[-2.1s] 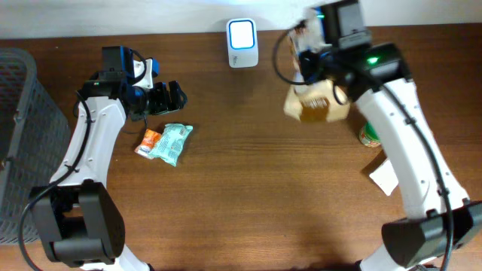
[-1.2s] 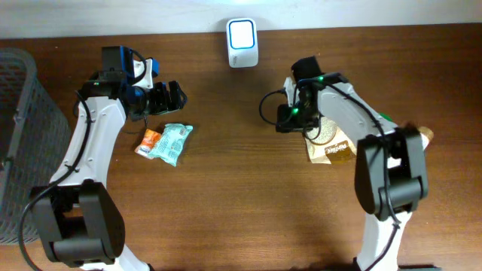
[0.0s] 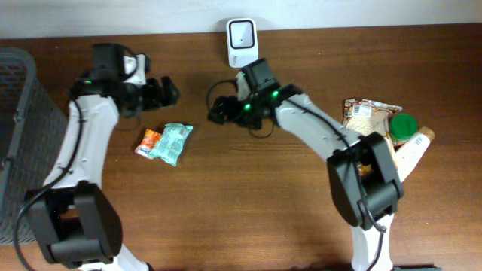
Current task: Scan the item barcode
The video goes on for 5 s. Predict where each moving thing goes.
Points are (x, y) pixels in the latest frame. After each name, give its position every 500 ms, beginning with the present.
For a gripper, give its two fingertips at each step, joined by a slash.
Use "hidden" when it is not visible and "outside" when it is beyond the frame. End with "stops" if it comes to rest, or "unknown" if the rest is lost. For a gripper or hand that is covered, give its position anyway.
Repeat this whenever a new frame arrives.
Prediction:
teal wipes packet: (171, 143) (169, 144) (166, 145) (167, 145) (183, 146) (200, 144) (209, 142) (208, 144) (208, 145) (212, 141) (239, 121)
robot's left gripper: (146, 103)/(178, 93) (98, 103)/(132, 86) (108, 120)/(140, 103) (126, 129)/(157, 115) (149, 140)/(149, 140) (207, 147)/(207, 147) (195, 123)/(195, 123) (196, 144)/(196, 144) (196, 144)/(196, 144) (194, 147)/(196, 147) (144, 124)/(176, 111)
robot's right gripper: (210, 117)/(234, 121) (170, 147)/(182, 150) (174, 150)/(174, 150) (191, 139)/(194, 139) (233, 125)/(243, 127) (238, 125)/(248, 127) (231, 123)/(242, 125) (223, 133)/(235, 137) (209, 143)/(221, 145) (212, 143)/(216, 143) (236, 117)/(236, 117)

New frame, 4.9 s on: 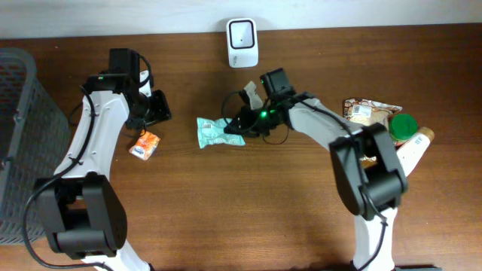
teal wipes packet: (220, 132) (292, 90) hidden hidden hidden hidden (326, 94) (331, 119) (333, 129) stops
small orange packet: (145, 145) (145, 145) (145, 145) (145, 145) (145, 145) (145, 145) (145, 145) (145, 145) (145, 145) (170, 142) (212, 139)
robot's left gripper: (153, 121)/(170, 114) (144, 124)/(177, 111) (143, 124)/(177, 111) (144, 124)/(177, 111) (143, 124)/(177, 111) (143, 124)/(177, 111) (144, 124)/(176, 111) (143, 124)/(177, 111) (145, 125)/(176, 113) (115, 140)/(126, 137) (180, 145)/(187, 143)
robot's right gripper: (227, 131)/(228, 131) (305, 93)/(306, 94) (287, 101)/(287, 102) (254, 6)/(254, 5) (252, 17)/(252, 17) (260, 18)/(260, 18) (332, 92)/(332, 92) (350, 129)/(366, 135) (282, 112)/(299, 115) (263, 121)/(280, 123) (263, 121)/(281, 122)

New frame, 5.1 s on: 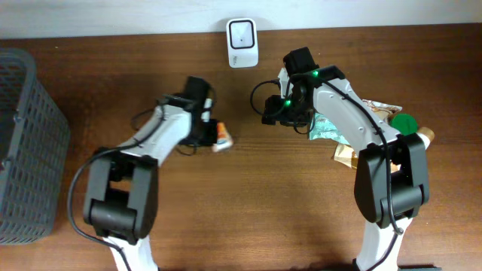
small orange packet: (221, 138) (224, 137) (225, 141) (222, 148) (220, 155) (221, 159) (224, 160) (226, 150) (244, 110) (264, 88) hidden
robot's left gripper: (203, 140)/(211, 139) (216, 96)/(220, 98) (215, 133)/(215, 134) (209, 146)/(209, 146) (207, 147)/(208, 147) (211, 155)/(217, 155) (182, 135)/(190, 133) (158, 134)/(189, 125) stops
robot's right gripper: (263, 121)/(281, 122) (263, 122)/(282, 123) (255, 131)/(274, 133) (226, 146)/(237, 150) (223, 155)/(227, 156) (247, 119)/(256, 126) (223, 162)/(235, 167) (228, 164)/(228, 164) (255, 113)/(255, 113) (272, 67)/(272, 67) (256, 13)/(257, 13)

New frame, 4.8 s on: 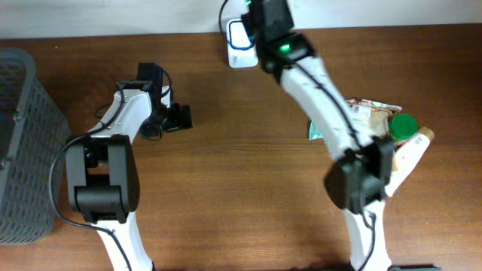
small orange packet: hidden (247, 24) hidden (270, 36) hidden (364, 135) stops
robot's left gripper: (157, 134)/(188, 126) (157, 134)/(188, 126) (157, 134)/(188, 126) (157, 134)/(188, 126) (157, 134)/(188, 126) (157, 134)/(188, 126) (157, 134)/(188, 126) (157, 134)/(188, 126) (157, 134)/(188, 126) (157, 134)/(188, 126) (153, 100)/(191, 95)
robot's right gripper: (265, 3)/(265, 3) (248, 25)/(248, 24) (249, 31)/(249, 30) (293, 74)/(293, 74) (390, 110)/(390, 111) (360, 132)/(380, 139) (408, 160)/(463, 177) (372, 151)/(421, 152) (334, 165)/(372, 162) stops

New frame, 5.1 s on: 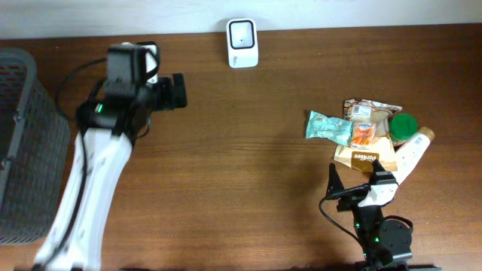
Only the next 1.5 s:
robot's left gripper: (143, 87)/(184, 82) (126, 162)/(170, 166) (126, 173)/(170, 176) (126, 173)/(170, 176)

